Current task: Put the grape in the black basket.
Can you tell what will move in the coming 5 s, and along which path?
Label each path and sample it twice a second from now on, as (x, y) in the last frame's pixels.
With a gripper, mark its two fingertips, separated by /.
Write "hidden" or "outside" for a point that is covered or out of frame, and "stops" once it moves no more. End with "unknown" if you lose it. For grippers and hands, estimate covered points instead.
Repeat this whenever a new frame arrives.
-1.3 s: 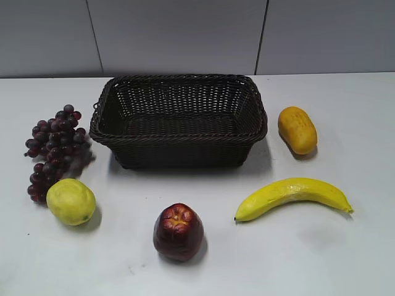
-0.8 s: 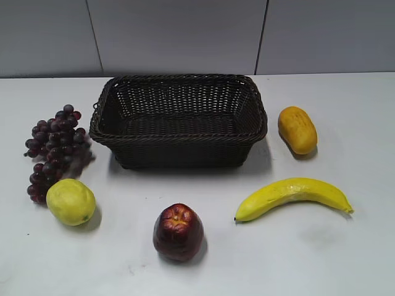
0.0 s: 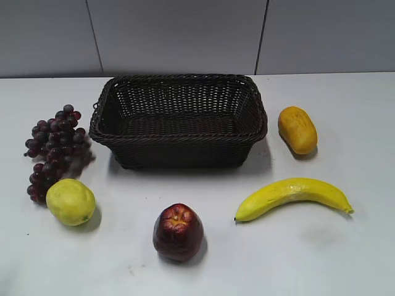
dark purple grape bunch: (56, 149) (56, 149) (56, 149) (56, 151) (57, 154) (53, 116) (62, 33) (115, 40) (153, 85) (170, 113) (178, 115)
robot's left gripper: outside outside (7, 105)/(44, 107) (42, 136)/(76, 138) (60, 146)/(66, 147) (46, 103)/(53, 103) outside outside (160, 92)/(164, 94) (152, 106)/(175, 120) (123, 76)/(151, 92)

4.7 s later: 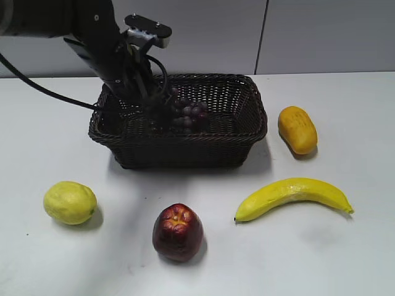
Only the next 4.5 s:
robot's left gripper: (147, 107)/(173, 122) (57, 39)/(91, 51) outside outside outside stops

